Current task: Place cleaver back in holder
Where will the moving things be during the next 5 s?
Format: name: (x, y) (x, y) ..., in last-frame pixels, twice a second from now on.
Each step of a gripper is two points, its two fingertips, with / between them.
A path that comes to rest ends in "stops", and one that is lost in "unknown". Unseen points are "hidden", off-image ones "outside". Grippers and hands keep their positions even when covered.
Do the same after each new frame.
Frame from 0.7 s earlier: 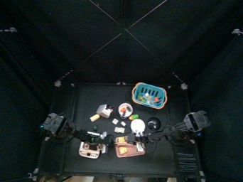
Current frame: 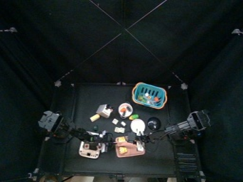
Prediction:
toy cleaver: (112, 142) (111, 135) (109, 128) (108, 120) (107, 113) (103, 110) (102, 110) (101, 111) (100, 111) (99, 111) (98, 111)
robot's left gripper: (116, 143)/(116, 147) (113, 133)/(112, 141) (104, 119)/(105, 127) (98, 107)/(100, 114) (96, 107)/(98, 114) stops
robot's right gripper: (131, 143)/(131, 140) (131, 140)/(131, 138) (128, 132)/(129, 129) (126, 123)/(127, 121) (122, 119)/(123, 117) (120, 116)/(121, 114) (119, 116)/(120, 114) (119, 117)/(120, 114) (118, 116)/(119, 113) (116, 115)/(117, 113) (116, 115)/(117, 112)

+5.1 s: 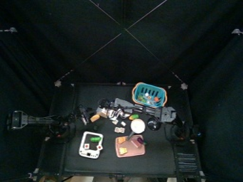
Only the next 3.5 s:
robot's left gripper: (94, 108)/(97, 114) (95, 107)/(99, 113) (100, 105)/(103, 110) (101, 105)/(105, 110) (101, 105)/(105, 110) (101, 105)/(105, 110) (101, 105)/(105, 110) (97, 106)/(100, 111)
robot's right gripper: (115, 115)/(116, 112) (114, 114)/(115, 112) (114, 114)/(115, 112) (113, 113)/(114, 111) (111, 112)/(112, 110) (109, 113)/(112, 107) (109, 113)/(112, 107) (110, 116)/(113, 109)

